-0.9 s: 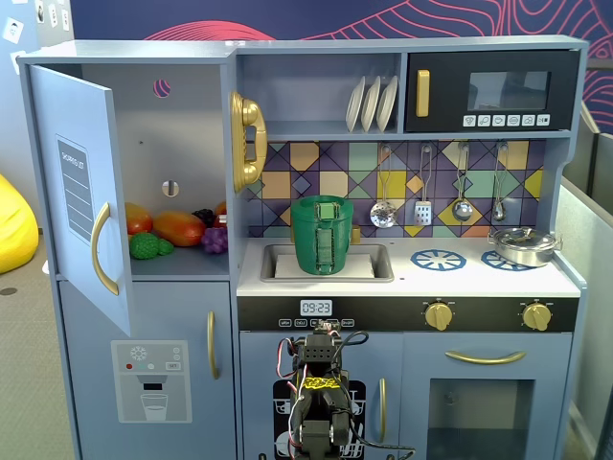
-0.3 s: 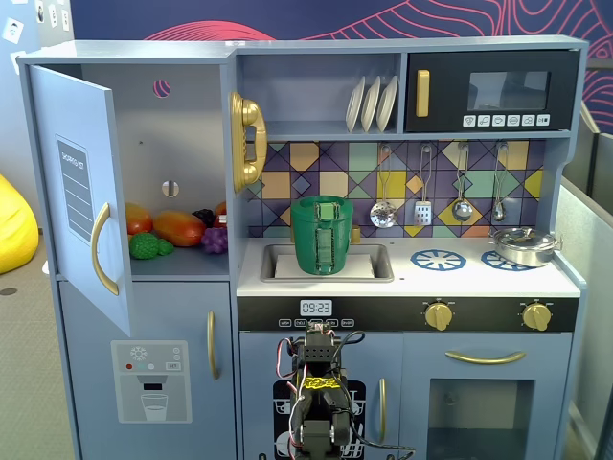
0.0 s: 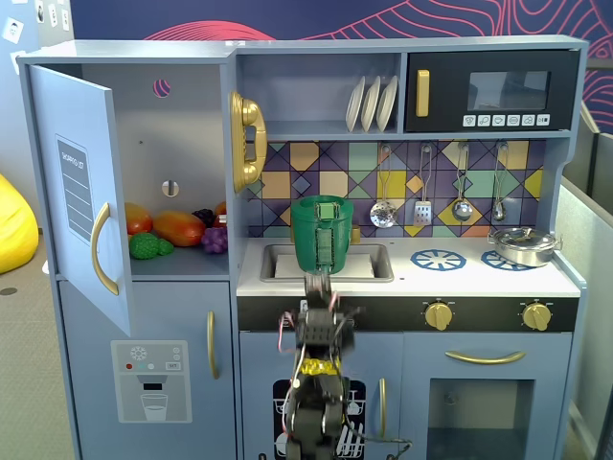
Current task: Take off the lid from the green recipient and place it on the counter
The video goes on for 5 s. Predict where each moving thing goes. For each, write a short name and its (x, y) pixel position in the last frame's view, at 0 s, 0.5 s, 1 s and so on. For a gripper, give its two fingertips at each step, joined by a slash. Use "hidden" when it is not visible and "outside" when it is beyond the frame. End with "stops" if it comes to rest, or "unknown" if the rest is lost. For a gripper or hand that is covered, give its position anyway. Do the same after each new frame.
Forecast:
green round lid: (322, 207) (322, 207) (322, 207) (322, 207) (322, 205) (321, 201) (352, 206) (405, 217) (447, 229) (445, 251) (440, 264)
black robot gripper: (313, 316)/(327, 316) (306, 236)/(331, 236) (309, 217)/(336, 217) (316, 213)/(337, 213) (318, 208)/(336, 208) (316, 202)/(333, 202) (343, 207)/(360, 207) (390, 218)/(406, 220) (427, 232)/(443, 235) (425, 252)/(442, 255) (418, 260)/(439, 264)

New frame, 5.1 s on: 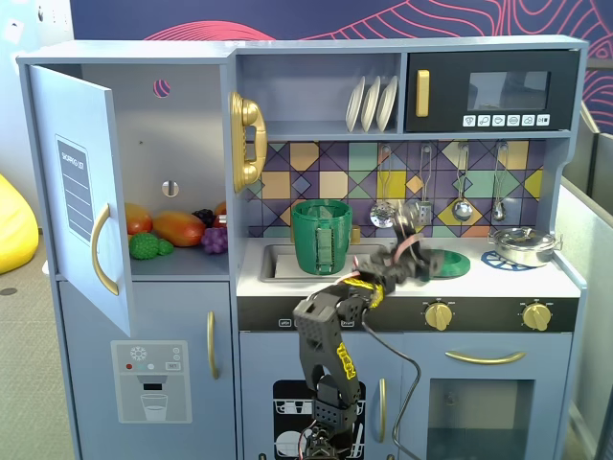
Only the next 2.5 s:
black robot gripper: (415, 258)/(439, 263) (360, 258)/(380, 261) (326, 341)/(335, 341) (324, 350)/(333, 350) (322, 359)/(330, 359) (321, 366)/(329, 366)

